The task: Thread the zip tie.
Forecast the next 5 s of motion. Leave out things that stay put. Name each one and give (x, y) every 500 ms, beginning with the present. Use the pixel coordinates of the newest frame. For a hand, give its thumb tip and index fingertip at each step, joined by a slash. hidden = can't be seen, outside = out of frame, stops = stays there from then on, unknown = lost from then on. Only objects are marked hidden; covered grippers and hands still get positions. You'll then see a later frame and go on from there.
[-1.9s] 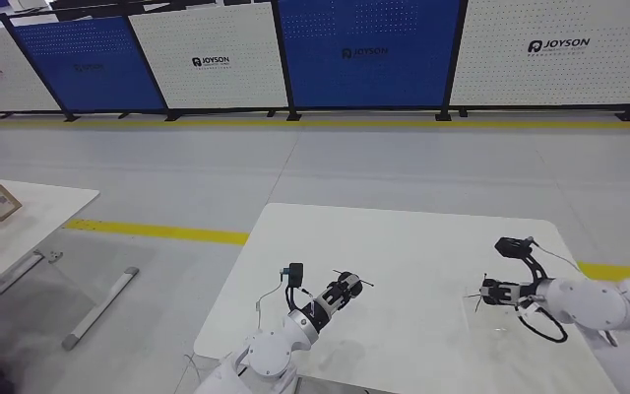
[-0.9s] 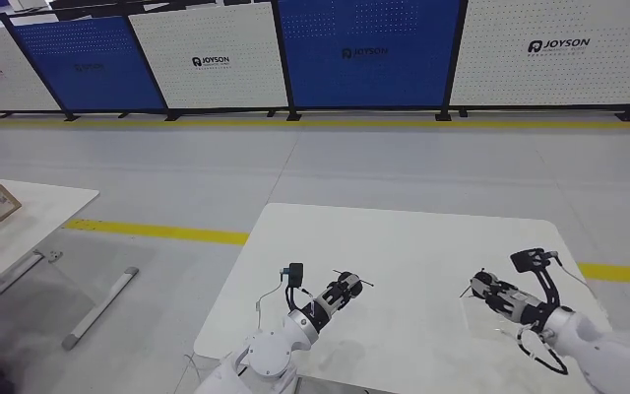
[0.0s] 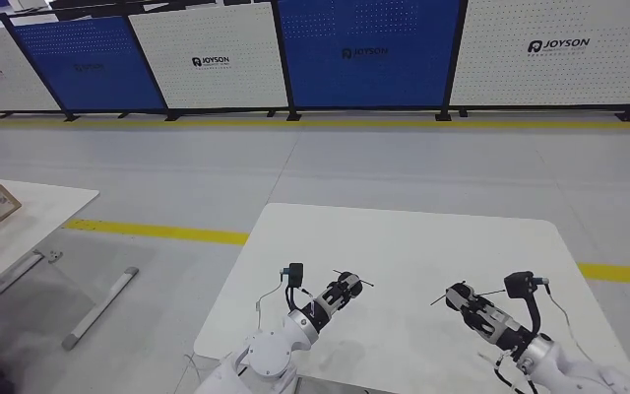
black zip tie: (354, 278) (362, 288) (368, 292) stops
black zip tie: (448, 294) (448, 294) (450, 291) (455, 283) (437, 293) (429, 296) (422, 298) (416, 300) stops
robot's left gripper: (352, 280) (361, 290) (367, 295) stops
robot's right gripper: (454, 295) (454, 295) (454, 295) (460, 290) (444, 295) (444, 300) (432, 302) (419, 303) stops

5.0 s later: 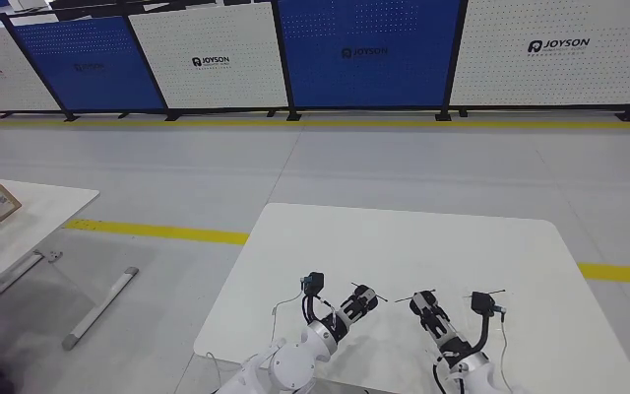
black zip tie: (415, 296) (411, 296) (409, 297) (410, 297) (409, 297) stops
robot's right gripper: (420, 299) (415, 299) (409, 303) (415, 301) (414, 302) (411, 299) stops

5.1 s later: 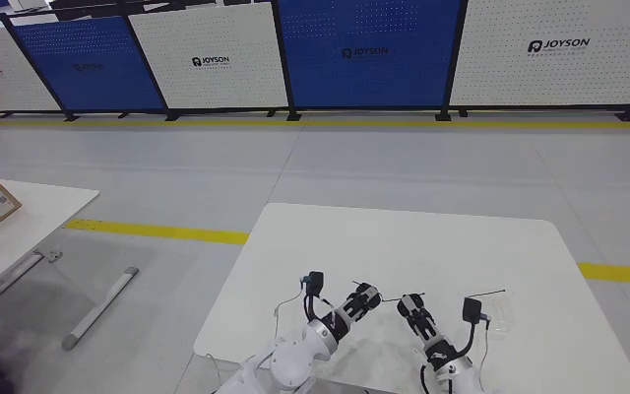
black zip tie: (404, 297) (408, 297) (408, 297) (408, 297) (406, 298) (405, 299) (406, 300) (406, 300) (400, 300) (396, 290) (394, 278)
robot's left gripper: (370, 293) (370, 292) (372, 294) (375, 298) (378, 299) (379, 300) (375, 297) (375, 300) (377, 302) (364, 286) (358, 282)

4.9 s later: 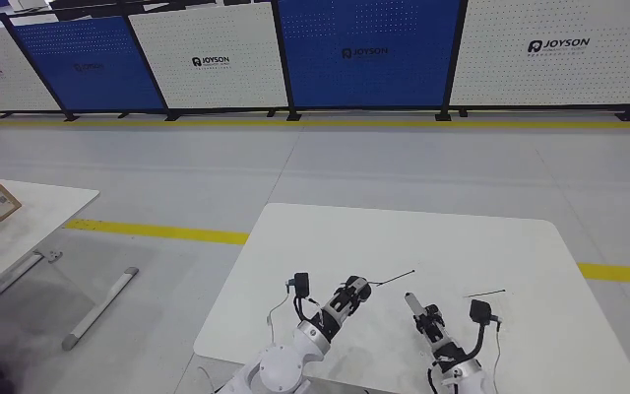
black zip tie: (361, 284) (360, 282) (365, 284) (369, 286) (371, 290) stops
black zip tie: (394, 279) (394, 277) (398, 280) (402, 282) (406, 288) (406, 289) (403, 289) (399, 289) (396, 291) (394, 293) (390, 296)
robot's left gripper: (360, 284) (358, 282) (364, 286) (368, 287) (371, 292) stops
robot's right gripper: (417, 306) (403, 304) (399, 307) (395, 302) (391, 298) stops

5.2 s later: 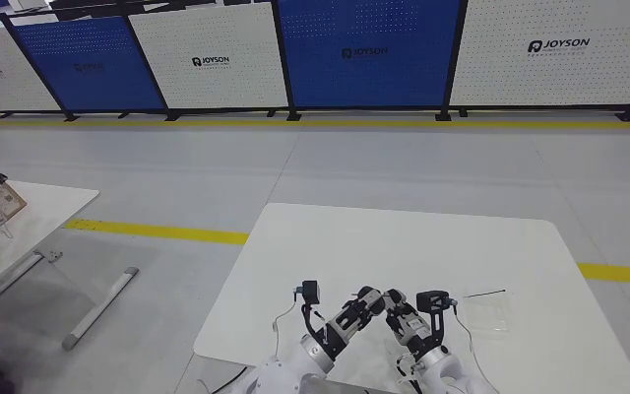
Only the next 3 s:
black zip tie: (372, 295) (363, 293) (355, 291) (342, 287) (327, 280) (325, 283) (321, 283)
black zip tie: (389, 297) (379, 294) (370, 291) (356, 286) (336, 279) (334, 282) (330, 282)
robot's left gripper: (373, 297) (373, 303) (368, 297) (344, 284) (331, 282) (324, 282) unknown
robot's right gripper: (388, 298) (388, 298) (386, 298) (410, 307) (456, 313) (495, 306) unknown

